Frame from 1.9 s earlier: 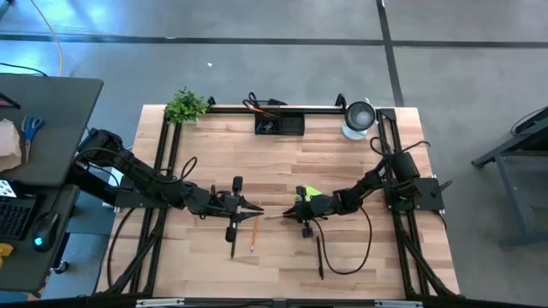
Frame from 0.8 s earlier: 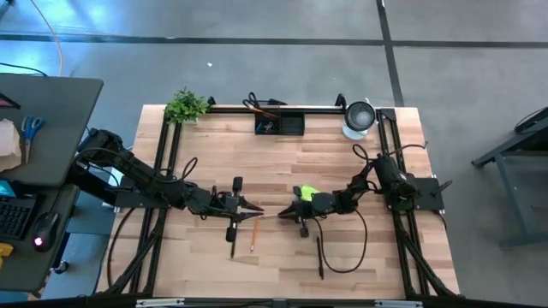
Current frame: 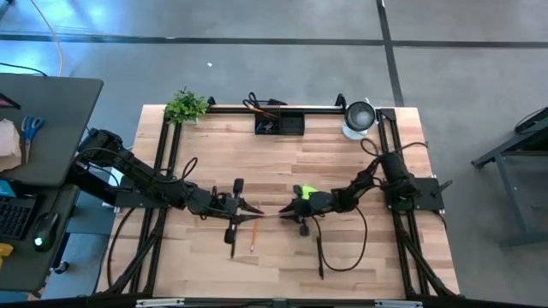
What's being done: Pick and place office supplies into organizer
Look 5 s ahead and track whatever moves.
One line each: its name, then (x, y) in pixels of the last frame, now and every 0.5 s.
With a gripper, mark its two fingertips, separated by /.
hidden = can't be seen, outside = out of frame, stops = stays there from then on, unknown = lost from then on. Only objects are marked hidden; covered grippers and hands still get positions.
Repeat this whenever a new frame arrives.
light wooden pencil: (273, 216) (279, 215) (285, 213) (301, 207) (317, 200) (315, 204) (314, 204) (314, 204) (314, 201) (303, 155) (292, 130)
robot's left gripper: (264, 215)/(263, 217) (263, 216)/(263, 218) (263, 216)/(263, 218) (259, 227)/(258, 229) (269, 210)/(269, 212) (298, 199)/(297, 215) (301, 203)/(300, 214) (300, 207)/(300, 210) (301, 202)/(301, 202) (299, 158)/(299, 158) (276, 94)/(276, 94)
robot's right gripper: (284, 218)/(283, 214) (285, 217)/(285, 213) (284, 216)/(284, 215) (291, 201)/(291, 201) (318, 200)/(317, 200) (316, 204)/(316, 204) (316, 204)/(316, 204) (316, 204)/(316, 203) (315, 204)/(315, 200) stops

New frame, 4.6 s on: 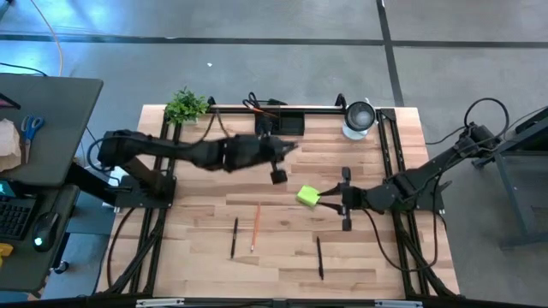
light wooden pencil: (301, 144) (290, 127) (279, 110) (269, 97) (266, 100) (263, 103) (262, 106) stops
robot's left gripper: (297, 144)/(297, 144) (269, 90)/(269, 90) (268, 93)/(268, 93) (266, 90)/(266, 90) (265, 99)/(265, 99) (260, 93)/(267, 99) (257, 103)/(264, 110) (257, 104)/(260, 108) (278, 140)/(278, 142) (270, 188)/(269, 190) (252, 207)/(252, 208)
robot's right gripper: (317, 203)/(318, 196) (319, 207)/(319, 201) (319, 207)/(319, 200) (320, 207)/(320, 200) (320, 207)/(320, 200) (320, 206)/(320, 200) (318, 209)/(318, 202) (314, 209)/(315, 203) (316, 218)/(316, 212) (308, 219)/(308, 213) (284, 221)/(283, 215)

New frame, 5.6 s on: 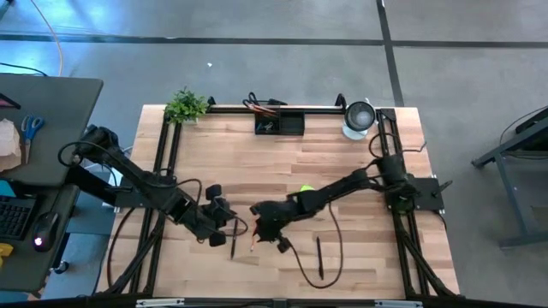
orange pencil: (256, 227) (256, 227) (257, 226) (257, 227) (260, 229) (268, 213) (267, 156) (256, 91) (261, 88) (264, 95) (265, 100)
robot's left gripper: (237, 215)/(237, 216) (232, 216)/(232, 218) (232, 216)/(233, 217) (232, 215)/(232, 217) (232, 215)/(232, 217) (231, 216)/(231, 218) (231, 212)/(232, 214) (230, 182)/(231, 184) (228, 154)/(229, 156) (233, 144)/(235, 145) (231, 139)/(233, 140)
robot's right gripper: (257, 242)/(254, 237) (258, 238)/(254, 234) (257, 233)/(255, 231) (259, 235)/(257, 232) (260, 234)/(258, 232) (264, 228)/(263, 228) (254, 159)/(253, 159) (253, 90)/(254, 90) (255, 85)/(255, 85) (255, 88)/(256, 87) (255, 95)/(256, 91)

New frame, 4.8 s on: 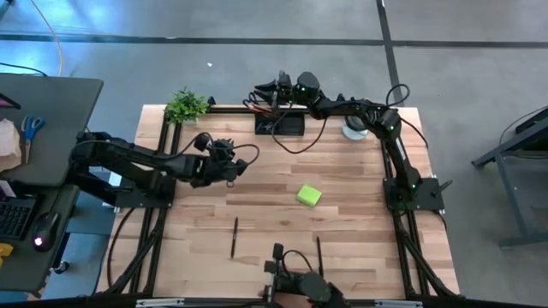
robot's left gripper: (232, 139)/(233, 140) (228, 140)/(229, 141) (226, 145)/(227, 146) (246, 167)/(247, 168) (267, 197)/(267, 199) (267, 214)/(266, 216) stops
robot's right gripper: (254, 92)/(255, 88) (263, 116)/(261, 112) (273, 167)/(271, 161) (297, 222)/(294, 216) (309, 249)/(306, 242) (308, 246)/(305, 239) (308, 246)/(305, 239) (308, 246)/(305, 239) (308, 246)/(305, 240) (308, 246)/(306, 240) (323, 254)/(320, 248)

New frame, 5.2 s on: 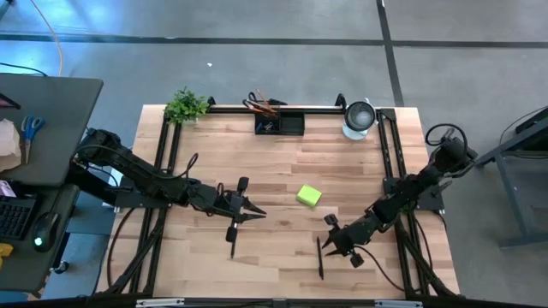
black pen: (320, 258) (320, 258) (320, 258) (320, 258) (312, 256) (308, 252) (305, 249) (302, 246) (304, 254) stops
robot's right gripper: (325, 255)/(322, 249) (326, 253)/(322, 248) (322, 251)/(319, 245) (321, 250)/(318, 245) (317, 257)/(313, 252) (311, 249)/(308, 244) (310, 248)/(308, 243) (307, 245)/(306, 244) (305, 242)/(305, 242) (295, 249)/(293, 239) (292, 250)/(291, 243)

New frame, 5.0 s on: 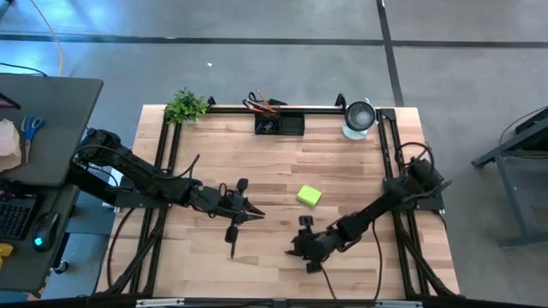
black pen: (305, 256) (305, 256) (305, 256) (305, 256) (307, 254) (307, 253) (306, 251) (302, 252) (296, 249) stops
robot's left gripper: (265, 216)/(264, 218) (268, 228)/(268, 230) (262, 244)/(261, 246) (262, 243)/(261, 245) (262, 243)/(261, 245) (261, 244)/(261, 246) (261, 244)/(261, 246) (267, 242)/(266, 245) (276, 240)/(272, 255) (282, 243)/(279, 257) (282, 249)/(279, 261)
robot's right gripper: (292, 250)/(291, 243) (296, 260)/(296, 253) (302, 264)/(303, 256) (300, 261)/(301, 254) (302, 255)/(303, 248) (303, 253)/(303, 250) (301, 249)/(301, 247) (300, 255)/(299, 253) (291, 251)/(291, 248) stops

